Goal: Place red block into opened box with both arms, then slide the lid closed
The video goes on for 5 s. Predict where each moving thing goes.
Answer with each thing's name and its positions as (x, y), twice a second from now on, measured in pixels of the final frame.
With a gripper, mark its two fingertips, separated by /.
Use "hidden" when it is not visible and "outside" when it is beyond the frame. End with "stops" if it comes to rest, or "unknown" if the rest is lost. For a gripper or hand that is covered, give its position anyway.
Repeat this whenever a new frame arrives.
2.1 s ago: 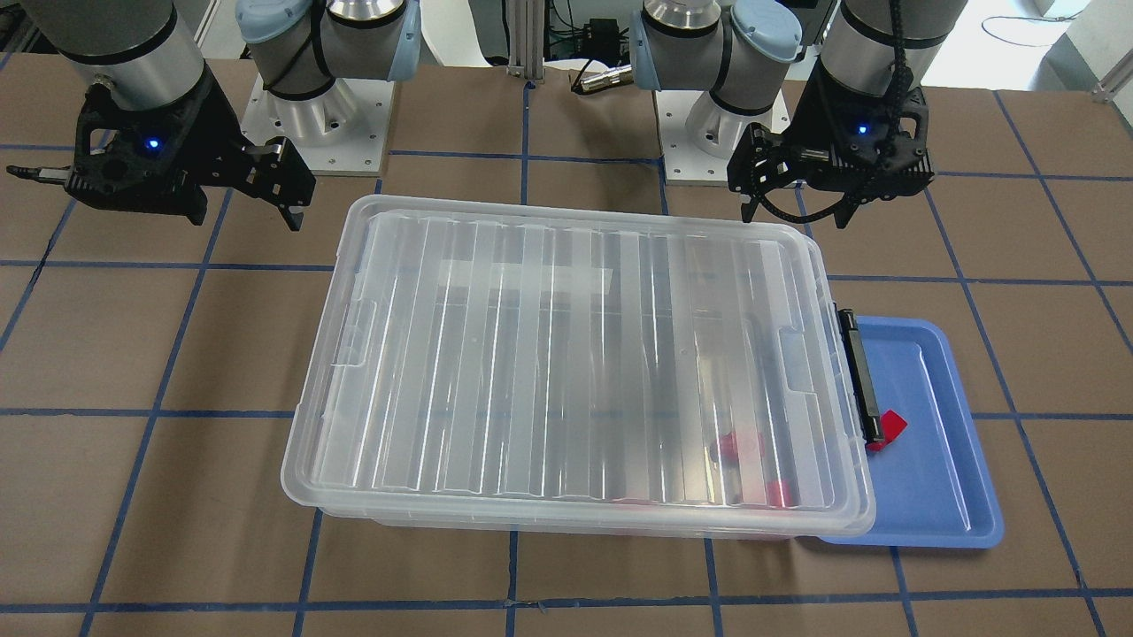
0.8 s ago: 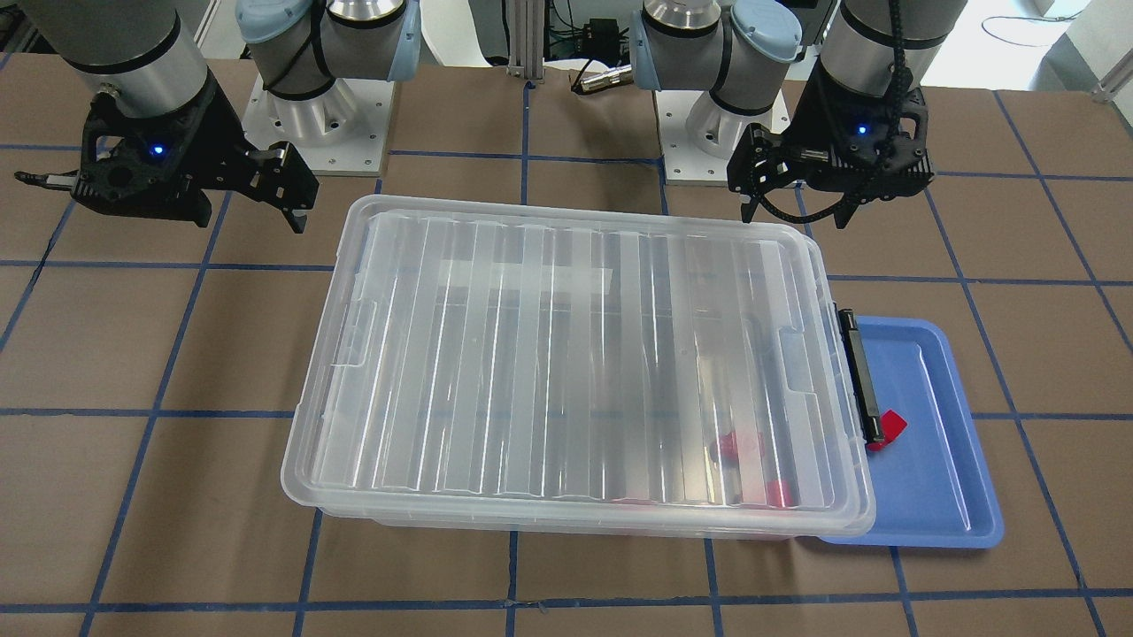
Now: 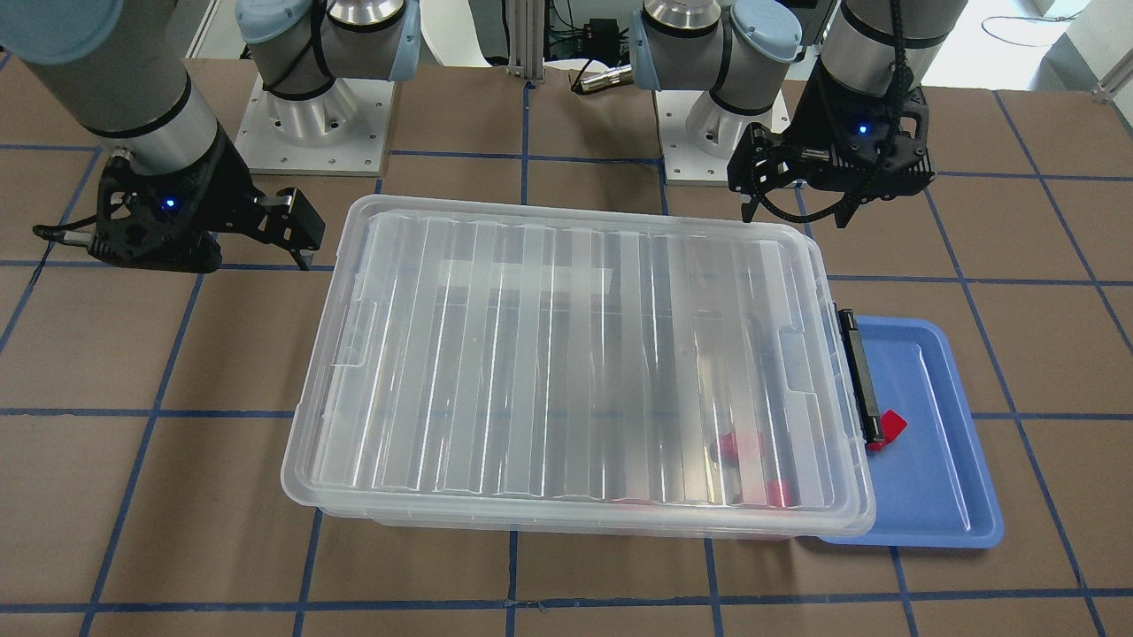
clear plastic lid: (579, 361) (579, 361) (579, 361) (579, 361) (579, 361) (579, 361) (568, 361) (543, 362) (506, 360) (468, 357) (446, 355)
robot's right gripper: (305, 264)/(220, 257) (314, 300)/(232, 294) (322, 316)/(243, 311) (327, 327)/(249, 323) (333, 335)/(256, 331) (336, 339)/(259, 336) (330, 341)/(253, 340) (307, 346)/(227, 346) (251, 353)/(169, 352) (216, 353)/(134, 354) (179, 350)/(96, 355)

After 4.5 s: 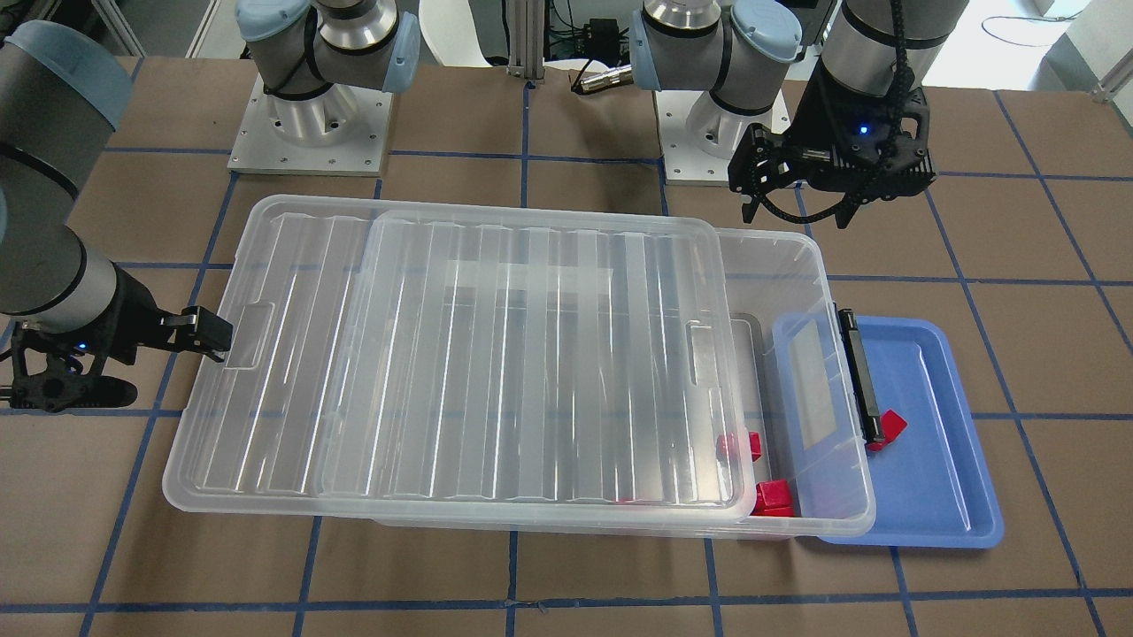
clear plastic lid: (469, 357) (447, 355) (425, 353) (414, 352) stops
robot's left gripper: (833, 223)/(748, 218) (834, 223)/(749, 218) (833, 223)/(748, 218) (840, 225)/(755, 217) (915, 240)/(828, 223) (998, 276)/(922, 247) (1015, 361)/(945, 326) (984, 411)/(923, 371) (950, 444)/(893, 403) (925, 453)/(873, 411) (912, 453)/(869, 418)
robot's right gripper: (219, 353)/(137, 354) (181, 350)/(97, 355) (166, 346)/(80, 354) (165, 346)/(79, 354) (156, 330)/(65, 338) (168, 275)/(74, 284) (208, 241)/(115, 242) (235, 230)/(143, 231) (232, 222)/(139, 221) (221, 218)/(126, 216) (223, 215)/(128, 212)

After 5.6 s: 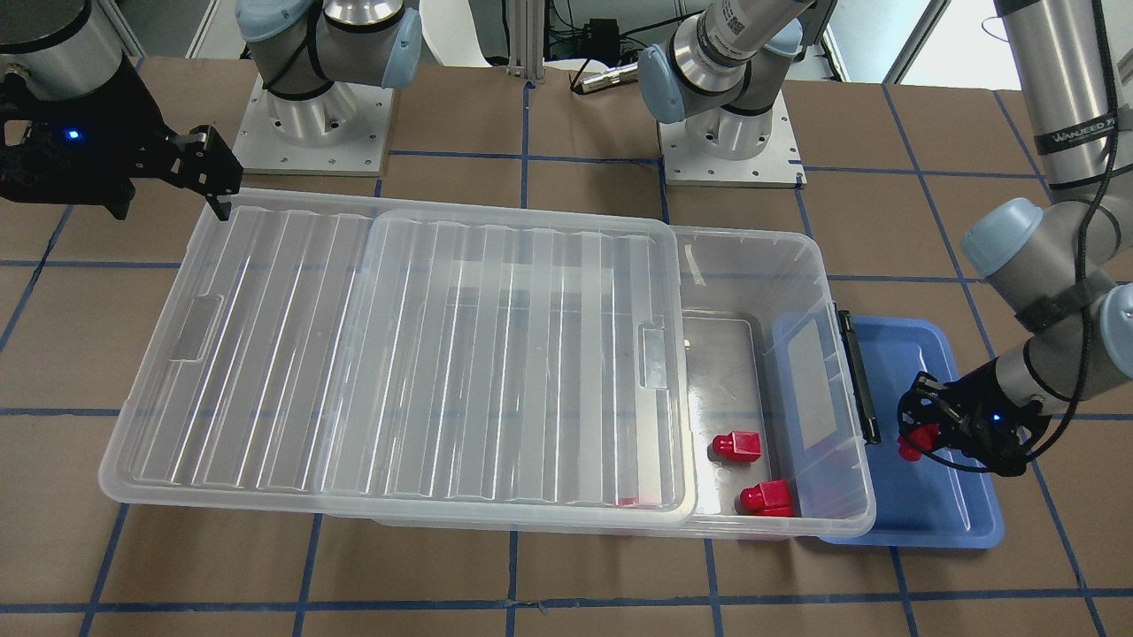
red block: (917, 441) (919, 386) (887, 351) (786, 357) (763, 366) (746, 375) (731, 382) (720, 385) (710, 387) stops
robot's left gripper: (920, 446)/(900, 430) (974, 399)/(948, 385) (885, 340)/(856, 330) (790, 353)/(764, 348) (760, 364)/(735, 360) (746, 369)/(723, 365) (742, 380)/(718, 376) (740, 384)/(716, 380) (753, 386)/(710, 379) (782, 384)/(723, 375) (814, 339)/(736, 330)

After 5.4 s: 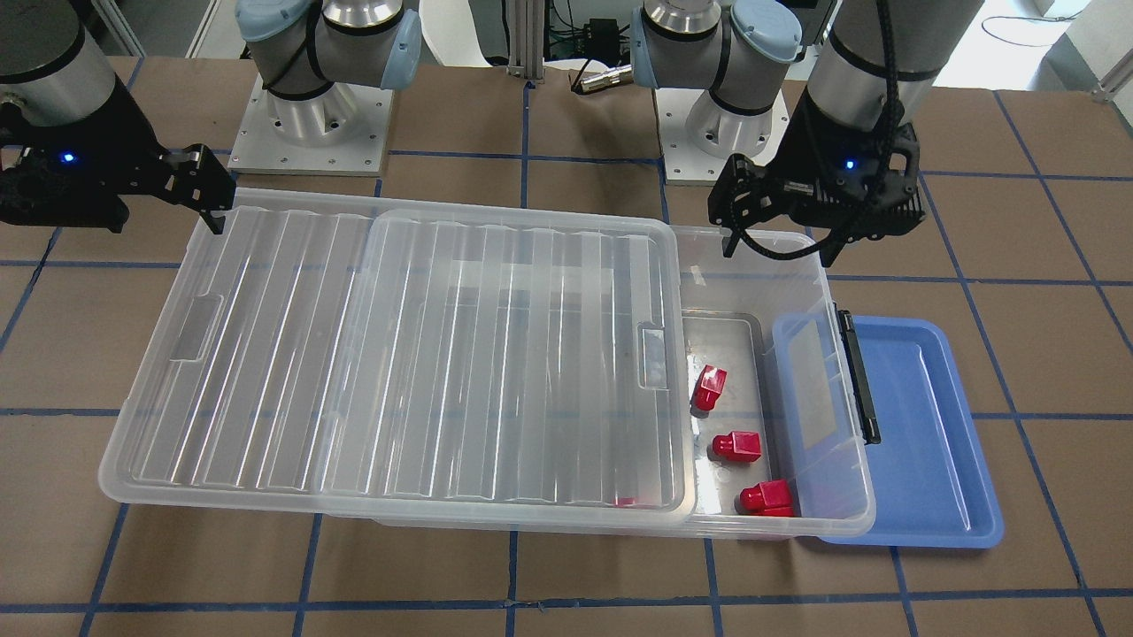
clear plastic lid: (414, 352) (414, 352) (414, 352) (414, 352) (428, 353) (464, 356) (499, 359) (529, 360) (558, 361) (577, 361) (577, 361)
robot's left gripper: (817, 265)/(728, 256) (817, 239)/(728, 229) (840, 235)/(750, 228) (852, 226)/(761, 221) stops
robot's right gripper: (216, 226)/(123, 223) (149, 263)/(57, 260) (123, 302)/(38, 302) (143, 308)/(63, 309) (165, 310)/(88, 312) (188, 316)/(113, 320) (240, 334)/(165, 337) (277, 336)/(203, 338) (309, 334)/(235, 337) (314, 334)/(239, 338) (287, 297)/(203, 300)

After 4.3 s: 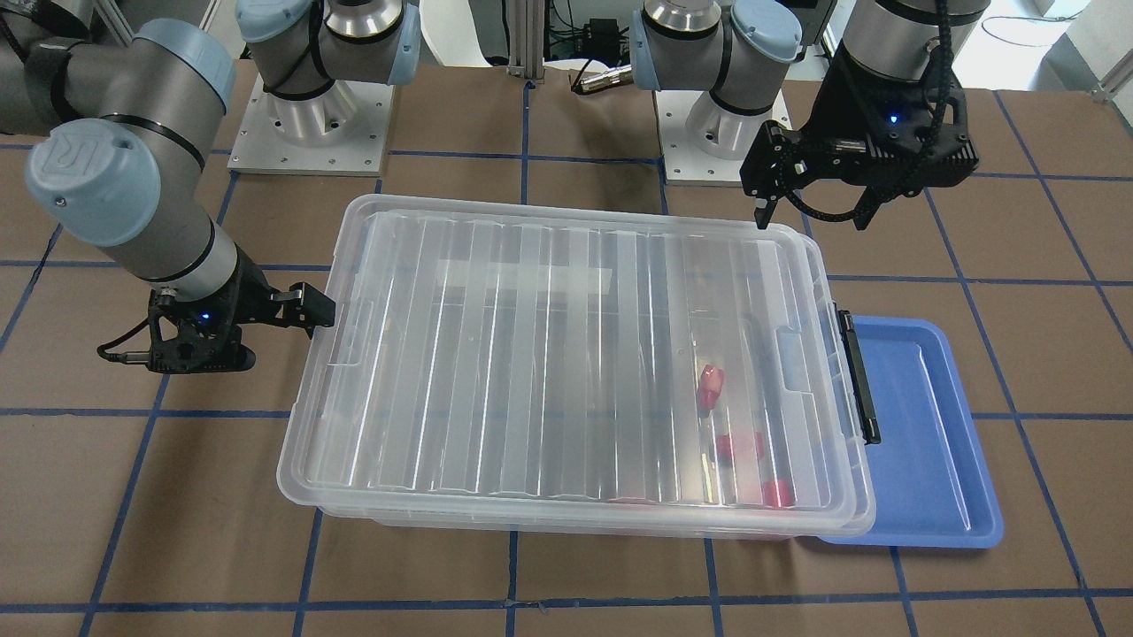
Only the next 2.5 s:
robot's right gripper: (316, 333)/(242, 337) (297, 324)/(217, 327) (283, 232)/(196, 231) (312, 206)/(227, 201) stops

